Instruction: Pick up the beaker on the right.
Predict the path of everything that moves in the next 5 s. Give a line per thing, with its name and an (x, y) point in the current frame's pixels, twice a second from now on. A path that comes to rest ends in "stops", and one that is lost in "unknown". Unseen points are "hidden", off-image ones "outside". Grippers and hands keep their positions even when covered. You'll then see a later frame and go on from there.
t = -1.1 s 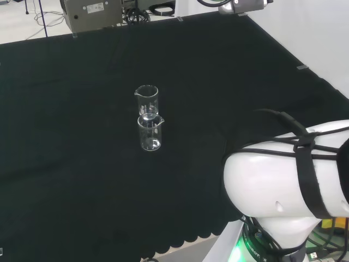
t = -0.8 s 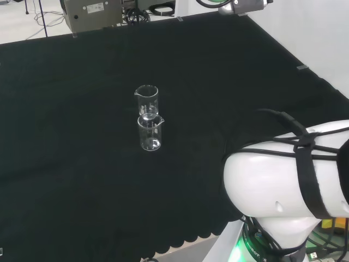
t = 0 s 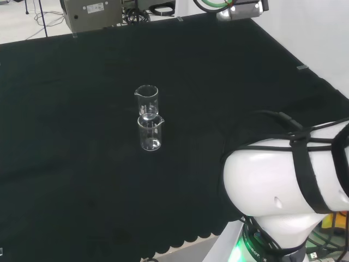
robot's hand: outside outside (184, 14) (188, 41) (195, 39) (175, 62) (171, 79) (167, 82) (159, 87) (153, 89) (148, 92)

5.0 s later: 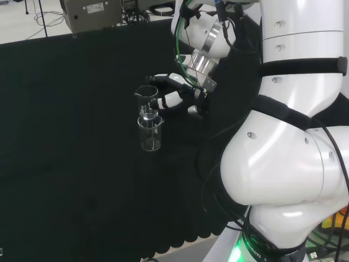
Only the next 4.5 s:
clear glass beaker: (148, 102) (148, 102) (148, 102) (148, 102) (147, 102) (147, 102) (146, 101) (148, 91) (155, 74) (161, 68)
robot's hand: (148, 92) (145, 94) (140, 94) (140, 96) (139, 97) (136, 98) (136, 103) (135, 95) (142, 70) (152, 68)

